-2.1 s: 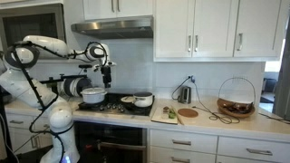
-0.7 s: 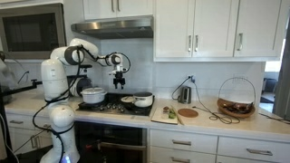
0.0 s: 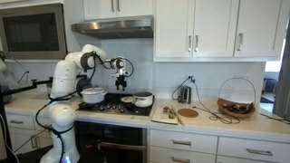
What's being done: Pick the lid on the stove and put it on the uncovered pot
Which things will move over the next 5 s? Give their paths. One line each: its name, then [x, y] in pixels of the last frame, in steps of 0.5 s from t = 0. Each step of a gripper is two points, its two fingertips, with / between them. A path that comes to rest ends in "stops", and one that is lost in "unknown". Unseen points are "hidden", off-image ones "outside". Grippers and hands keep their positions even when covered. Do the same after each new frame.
gripper: [124, 91]/[118, 90] [124, 92]/[120, 91] [125, 92]/[122, 91] [128, 95]/[125, 93] [131, 96]/[128, 95] [132, 97]/[129, 96] [132, 98]/[130, 97] [132, 99]/[131, 98] [131, 98]/[131, 98] [129, 98]/[128, 97] [130, 94]/[129, 94]

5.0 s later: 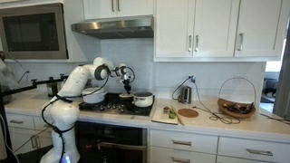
small cream pot lid: [126, 95] [128, 91] [130, 89] [133, 89] [136, 89] [137, 90] [138, 91] [140, 93] [142, 93] stops
gripper: [130, 94]/[129, 94] [130, 90]/[129, 90] [132, 88]/[131, 88] [135, 87]/[135, 87] [138, 87]/[137, 87] [140, 89]/[139, 88] [140, 90]/[140, 90] [142, 92]/[142, 92] stops

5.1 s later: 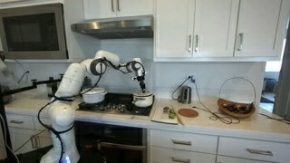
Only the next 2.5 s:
gripper: [144, 93]/[144, 92] [146, 93]/[144, 92] [146, 92]/[143, 91] [144, 89]/[141, 88] [139, 84]/[137, 84] [138, 82]/[135, 82]

